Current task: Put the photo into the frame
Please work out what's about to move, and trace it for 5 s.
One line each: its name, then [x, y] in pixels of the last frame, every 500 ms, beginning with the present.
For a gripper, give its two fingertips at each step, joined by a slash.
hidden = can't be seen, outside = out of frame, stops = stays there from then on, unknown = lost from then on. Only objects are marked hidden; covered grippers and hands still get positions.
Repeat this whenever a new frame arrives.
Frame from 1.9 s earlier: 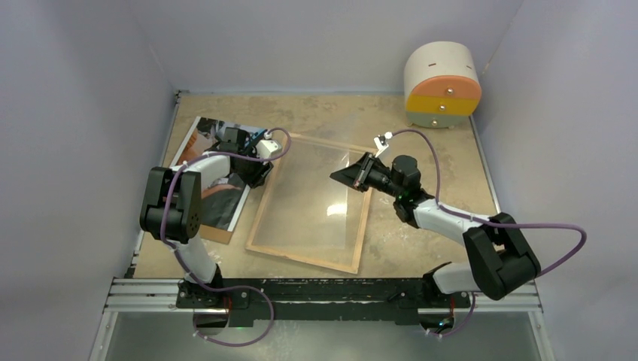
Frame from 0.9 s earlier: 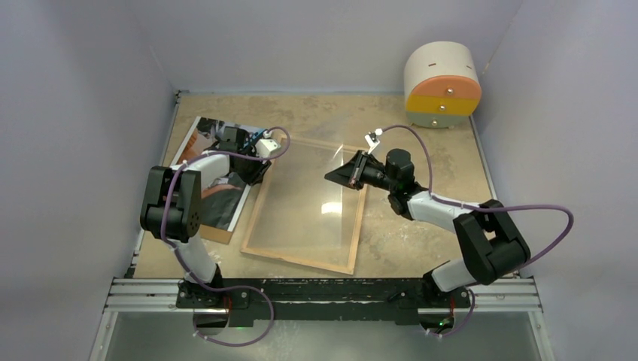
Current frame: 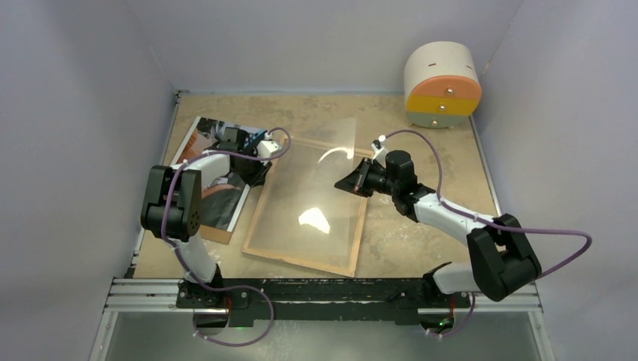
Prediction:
robot's right gripper: [335, 185]/[335, 185] [338, 187]/[338, 187] [338, 194]/[340, 195] [333, 189]/[342, 193] [336, 194]/[349, 199] [342, 196]/[358, 200] [345, 196]/[364, 200] [342, 194]/[362, 198] [339, 188]/[359, 190] [343, 190]/[364, 191] [338, 181]/[355, 185]

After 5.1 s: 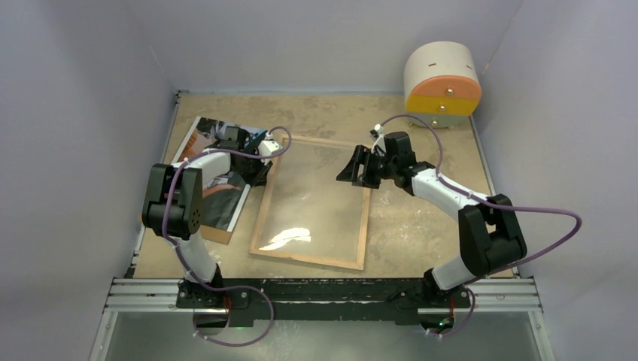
robot's right gripper: [337, 178]/[351, 183] [335, 176]/[342, 180] [334, 175]/[336, 177] [332, 168]/[332, 168] [331, 167]/[331, 167] [330, 168]/[330, 168] [341, 176]/[341, 176] [340, 184]/[340, 184] [340, 187]/[340, 187] [341, 187]/[341, 187] [334, 184]/[334, 184]

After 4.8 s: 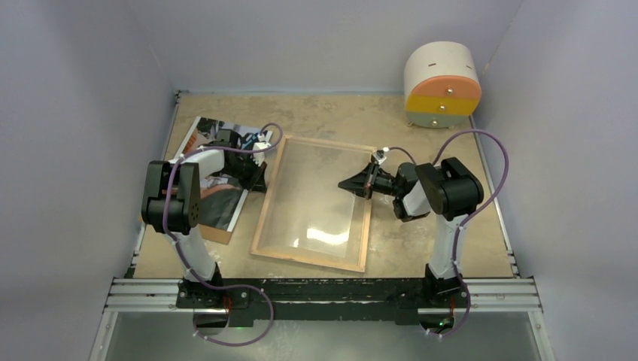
robot's right gripper: [338, 184]/[338, 184] [335, 174]/[335, 174] [337, 179]/[337, 179] [346, 186]/[346, 186] [346, 192]/[346, 192] [348, 194]/[348, 194] [348, 193]/[348, 193] [347, 187]/[347, 187] stops

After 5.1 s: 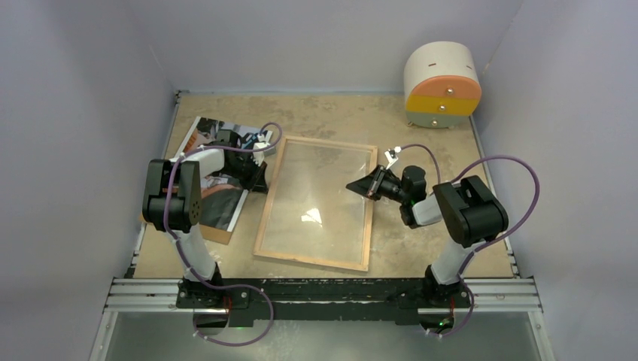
wooden picture frame: [319, 201] [320, 201] [320, 201] [320, 202] [322, 202] [322, 202] [323, 202] [323, 202] [329, 204] stops
clear plastic sheet: [317, 199] [319, 200] [320, 201] [320, 202] [322, 202] [322, 202] [323, 202] [323, 202] [329, 204] stops
robot's left gripper: [267, 192]/[268, 193] [268, 192]/[269, 193] [268, 192]/[269, 193] [268, 193]/[269, 193] [269, 194]/[270, 194] [269, 194]/[270, 194] [269, 194]/[270, 194] [269, 194]/[270, 194] [274, 197]/[275, 198] [255, 171]/[258, 174] [165, 144]/[173, 146]
robot's right gripper: [346, 185]/[346, 185] [343, 188]/[347, 189] [351, 192]/[359, 193] [355, 194]/[366, 194] [357, 191]/[380, 191] [367, 195]/[370, 195] [367, 210]/[368, 210] [367, 213]/[368, 213] [357, 193]/[372, 193] [324, 160]/[350, 160] [254, 172]/[278, 171]

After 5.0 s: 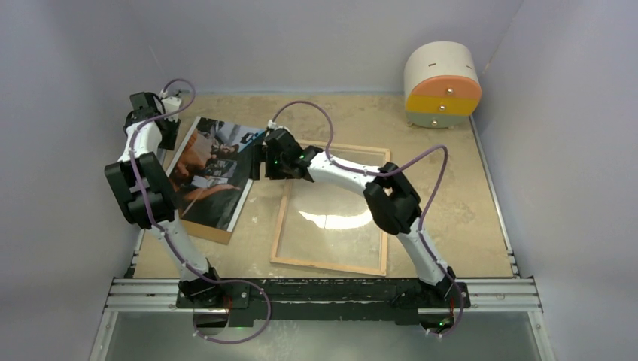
printed photo: [214, 172] [214, 172] [214, 178] [216, 186] [226, 182] [228, 183] [227, 185] [225, 186] [226, 187] [228, 182] [251, 148]
brown backing board: [209, 179] [209, 179] [209, 188] [211, 193] [222, 191] [226, 193] stops
robot's left gripper: [162, 145]/[170, 147] [159, 155]/[165, 156] [169, 162]/[174, 163] [176, 168]/[180, 170] [183, 169]/[187, 171] [185, 172]/[188, 173] [185, 173]/[188, 175] [185, 173]/[188, 175] [185, 174]/[188, 175] [186, 174]/[188, 175] [182, 181]/[185, 182]
robot's right gripper: [253, 175]/[276, 174] [250, 179]/[273, 181] [251, 178]/[273, 181] [257, 171]/[276, 177] [266, 149]/[281, 157] [265, 158]/[281, 165] [263, 161]/[280, 165] [257, 158]/[274, 160] [259, 163]/[272, 167] [256, 159]/[263, 162] [259, 155]/[259, 155]

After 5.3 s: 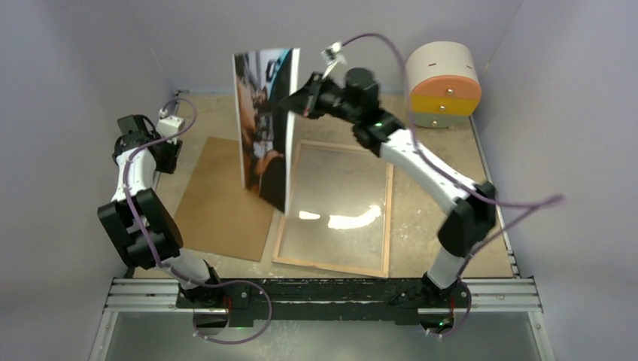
printed photo: [266, 125] [351, 103] [376, 151] [382, 163] [386, 183] [391, 203] [367, 212] [350, 214] [346, 212] [344, 212] [338, 210]
robot's left gripper: [164, 164]/[175, 167] [141, 143]/[173, 150] [153, 158]/[184, 164] [155, 161]/[185, 167] [156, 163]/[186, 168] [156, 163]/[186, 169] stops
robot's right gripper: [281, 103]/[281, 103] [412, 52]/[412, 52] [379, 111]/[379, 111] [412, 95]/[412, 95] [422, 86]/[422, 86] [361, 153]/[361, 153] [337, 172]/[337, 172] [326, 163]/[326, 163] [330, 163]/[330, 163] [328, 166]/[328, 166] [309, 174]/[333, 179]

